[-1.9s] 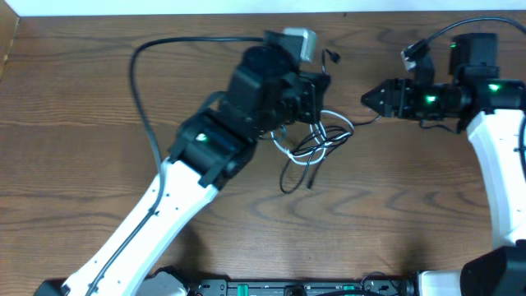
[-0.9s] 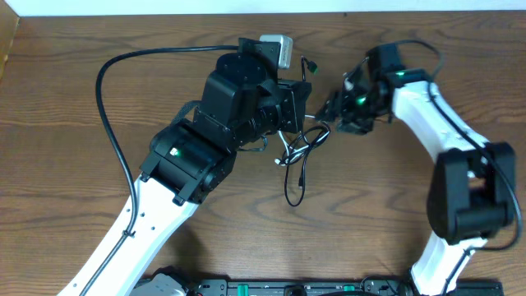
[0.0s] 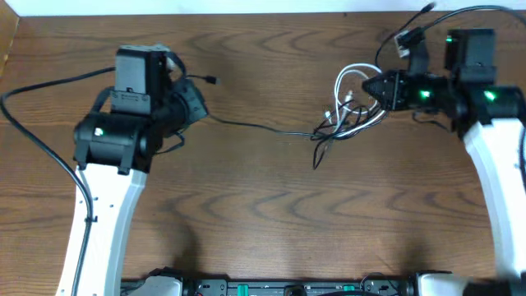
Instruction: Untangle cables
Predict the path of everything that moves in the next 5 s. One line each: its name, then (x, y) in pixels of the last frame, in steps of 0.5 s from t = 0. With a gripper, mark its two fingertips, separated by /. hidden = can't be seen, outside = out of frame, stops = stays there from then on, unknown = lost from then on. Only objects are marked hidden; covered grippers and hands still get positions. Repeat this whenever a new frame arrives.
white cable: (355, 104) (372, 115) (380, 107) (416, 92) (409, 96) (409, 100) (409, 101) (399, 94) (420, 109) (406, 145) (297, 161)
black USB cable: (298, 126) (375, 169) (380, 164) (390, 160) (369, 164) (369, 166) (370, 166) (356, 146) (321, 118) (254, 101) (220, 89)
black USB cable: (367, 95) (398, 107) (388, 119) (417, 113) (405, 120) (404, 124) (404, 125) (396, 116) (381, 115) (303, 103) (241, 113)
robot's left gripper: (197, 99)/(198, 98) (217, 116)/(238, 110) (282, 112)/(301, 118) (328, 107)/(345, 116) (380, 130)/(396, 139) (391, 139)/(403, 147) (396, 143)/(405, 149) (370, 142)/(372, 142) (297, 115)/(299, 115) (218, 86)/(220, 86) (192, 64)/(194, 63)
robot's right gripper: (365, 84)/(365, 84) (385, 71)/(385, 71) (398, 44)/(398, 44) (435, 30)/(435, 30) (430, 42)/(430, 42) (429, 43)/(429, 43) (428, 45)/(428, 45) (429, 46)/(429, 46) (471, 107)/(471, 107) (472, 124)/(475, 127) (435, 108)/(461, 125)

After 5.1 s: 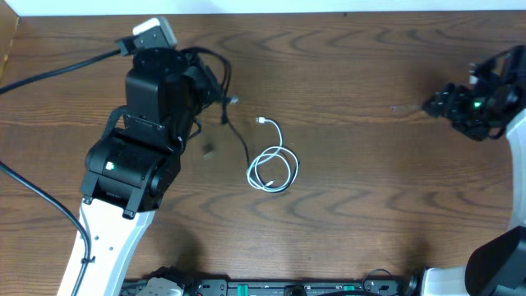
white cable: (272, 163) (274, 135) (265, 141) (257, 146) (248, 156) (251, 163) (315, 142) (435, 85) (507, 34) (498, 70) (504, 72)
black USB cable: (215, 86) (233, 45) (229, 46) (225, 47) (222, 49) (219, 51) (214, 62) (225, 112) (288, 139) (289, 166) (299, 156)
black USB cable: (232, 117) (253, 69) (249, 73) (245, 77) (243, 81) (243, 86) (243, 92) (236, 97) (317, 134) (343, 166) (341, 155)
robot's left gripper: (199, 53)/(200, 53) outside outside outside outside outside outside (246, 60)/(247, 59) (328, 113)/(330, 113) (362, 159)/(363, 160) (358, 154)/(360, 154)
robot's right gripper: (419, 105)/(446, 120) (341, 115)/(367, 118) (306, 121)/(326, 122) (272, 122)/(291, 124) (255, 138)/(272, 138) (253, 159)/(266, 161) (364, 135)/(364, 135) (480, 57)/(480, 57) outside outside (485, 54)/(512, 84)

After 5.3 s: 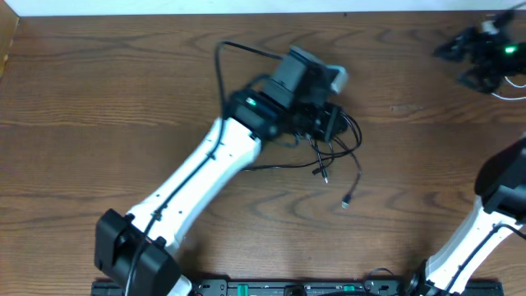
black USB cable: (304, 150) (292, 147) (279, 145) (272, 143) (282, 144) (293, 145) (295, 142) (301, 138) stops
black USB cable: (340, 148) (327, 143) (313, 139) (306, 134) (327, 129) (347, 125) (340, 132) (336, 135) stops
robot's left gripper: (347, 126)/(349, 127) (317, 102)/(318, 102) (300, 97)/(302, 97) (297, 95)/(298, 95) (265, 99)/(270, 98) (254, 110)/(268, 107) (279, 93)/(295, 92) (318, 98)/(332, 101) (321, 88)/(334, 89) (334, 95)/(345, 97) (338, 83)/(348, 85)
robot's right gripper: (426, 56)/(447, 77) (340, 79)/(353, 78) (320, 94)/(328, 87) (304, 114)/(309, 104) (321, 99)/(321, 99) (339, 95)/(339, 95) (334, 89)/(334, 89) (334, 90)/(334, 90) (334, 91)/(334, 91) stops

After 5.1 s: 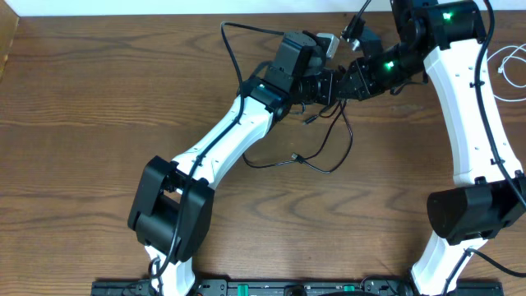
black USB cable: (304, 136) (345, 124) (363, 139) (362, 153) (362, 153) (362, 153) (359, 153) (354, 153) (350, 155) (347, 157) (337, 154)
black USB cable: (334, 134) (320, 119) (314, 139) (341, 155) (357, 157) (357, 158) (352, 153) (346, 132) (350, 129) (350, 130) (347, 118)
robot's left gripper: (339, 80)/(348, 82) (315, 85)/(316, 85) (308, 84)/(309, 84) (276, 65)/(277, 65) (302, 88)/(304, 88) (292, 92)/(293, 92) (285, 91)/(287, 91) (289, 94)/(298, 93) (338, 117)/(352, 117) (343, 126)/(356, 123) (339, 114)/(341, 114)
robot's right gripper: (337, 94)/(337, 94) (375, 73)/(375, 73) (401, 79)/(401, 79) (417, 101)/(418, 101) (367, 94)/(391, 99) (337, 134)/(352, 131) (334, 119)/(334, 119) (366, 45)/(366, 45) (379, 47)/(379, 47) (380, 52)/(380, 52) (401, 68)/(401, 68)

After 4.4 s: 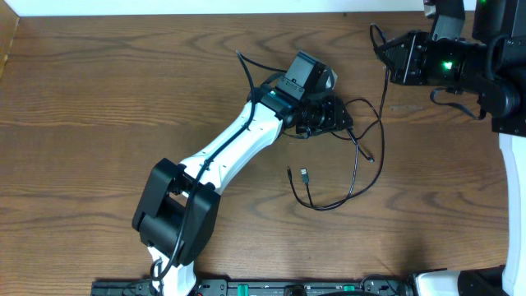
black USB cable: (348, 156) (344, 158) (309, 138) (289, 127) (293, 148) (294, 156) (294, 160) (293, 161) (290, 162) (281, 171) (275, 183)
black USB cable: (350, 132) (348, 122) (339, 104) (325, 97) (294, 123) (298, 139) (301, 148) (300, 148) (298, 148) (290, 154) (283, 166)
robot's left gripper: (341, 126)/(355, 123) (346, 120)/(347, 120) (310, 67)/(311, 67) (266, 45)/(267, 45) (309, 76)/(310, 76) (314, 87)/(314, 86) (318, 91)/(319, 91) stops
robot's right gripper: (380, 52)/(380, 52) (388, 62)/(388, 62) (414, 97)/(414, 97) (421, 127)/(421, 127) (377, 110)/(406, 116) (334, 94)/(347, 90) (327, 80)/(343, 86) (323, 79)/(337, 86) (318, 88)/(330, 94) (322, 94)/(333, 100) (313, 95)/(326, 95)

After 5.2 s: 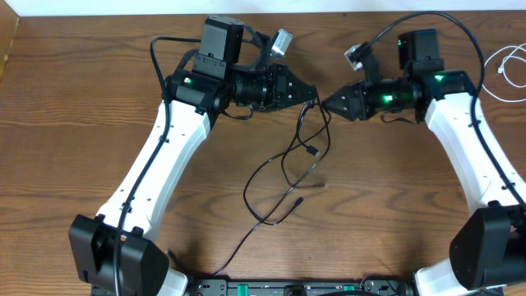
black USB cable: (275, 186) (276, 186) (274, 186) (278, 181) (281, 177) (281, 175) (278, 174) (266, 180) (265, 181) (266, 175) (268, 169)
black USB cable: (284, 168) (287, 166) (289, 162) (292, 156) (296, 152) (297, 151) (295, 152) (290, 154) (300, 153) (364, 137) (427, 120)
robot's left gripper: (316, 94)/(317, 94) (317, 95)/(318, 95) (319, 98)/(320, 98) (322, 101)/(322, 101) (321, 100)/(321, 99) (314, 95)/(315, 95) (310, 104)/(310, 104) (294, 109)/(295, 110) (299, 115)/(300, 115) (270, 109)/(272, 109) (252, 103)/(253, 103)
robot's right gripper: (324, 104)/(333, 99) (331, 105)/(336, 95) (323, 112)/(326, 100) (320, 100)/(322, 93) (332, 102)/(332, 102) (340, 106)/(360, 97) (323, 83)/(341, 91) (311, 89)/(326, 97) (299, 91)/(299, 91) (366, 68)/(366, 68) outside

